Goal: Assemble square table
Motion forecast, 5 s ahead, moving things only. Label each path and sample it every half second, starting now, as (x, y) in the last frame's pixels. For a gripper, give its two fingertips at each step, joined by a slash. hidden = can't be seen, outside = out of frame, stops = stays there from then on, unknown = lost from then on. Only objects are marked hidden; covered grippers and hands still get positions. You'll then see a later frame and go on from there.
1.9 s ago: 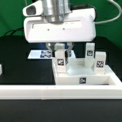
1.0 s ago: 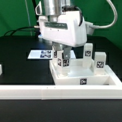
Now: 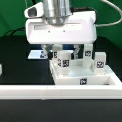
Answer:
gripper: (52, 58)/(72, 59) (50, 60)/(72, 58) (52, 60)/(72, 57) (58, 59)/(67, 58) (57, 59)/(67, 58) (58, 59)/(68, 59) (61, 58)/(67, 60) (59, 58)/(69, 60) (55, 58)/(74, 59) (54, 59)/(76, 58) (54, 60)/(74, 57)

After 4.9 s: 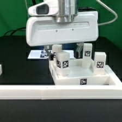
gripper: (53, 60)/(74, 57) (58, 59)/(70, 57) (60, 59)/(68, 58) (59, 59)/(69, 59) (58, 58)/(67, 59) (59, 58)/(65, 60) (54, 58)/(71, 60) (52, 59)/(74, 59) (52, 59)/(74, 58) (53, 59)/(74, 58) (57, 59)/(69, 58)

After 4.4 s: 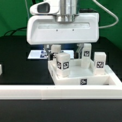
white table leg: (63, 65) (63, 65) (63, 65) (63, 65) (63, 65) (62, 65) (60, 65) (60, 65) (60, 65) (62, 65) (62, 65)
gripper: (53, 59)/(74, 58) (57, 59)/(69, 58) (58, 59)/(68, 58) (58, 59)/(68, 59) (59, 59)/(67, 60) (61, 58)/(66, 60) (56, 58)/(71, 60) (52, 59)/(73, 60) (52, 60)/(74, 60) (55, 61)/(69, 60) (57, 61)/(67, 60)

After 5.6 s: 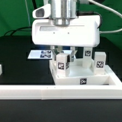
white square tabletop: (79, 72) (82, 73) (81, 73) (81, 74) (81, 74) (81, 74) (81, 74) (82, 74) stops
white table leg: (100, 64) (102, 65) (101, 65) (100, 66) (100, 66) (100, 66) (100, 66) (101, 66) (102, 65) (102, 65) (101, 65)
white table leg: (87, 55) (93, 56) (94, 57) (94, 57) (94, 57) (94, 57) (94, 57) (94, 57) stops
white table leg: (58, 57) (62, 56) stops
gripper: (60, 60)/(68, 61) (62, 60)/(67, 61) (62, 60)/(65, 61) (57, 59)/(72, 62) (54, 60)/(75, 61) (53, 61)/(75, 61) (55, 61)/(73, 61) (59, 61)/(69, 61) (60, 60)/(69, 61) (61, 60)/(68, 62) (62, 60)/(66, 62)

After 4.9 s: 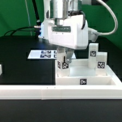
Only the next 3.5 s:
gripper: (63, 60)/(67, 62) (62, 60)/(67, 62) (57, 60)/(73, 63) (55, 60)/(76, 62) (53, 60)/(75, 60) (57, 60)/(71, 60) (59, 60)/(69, 60) (58, 60)/(67, 61)

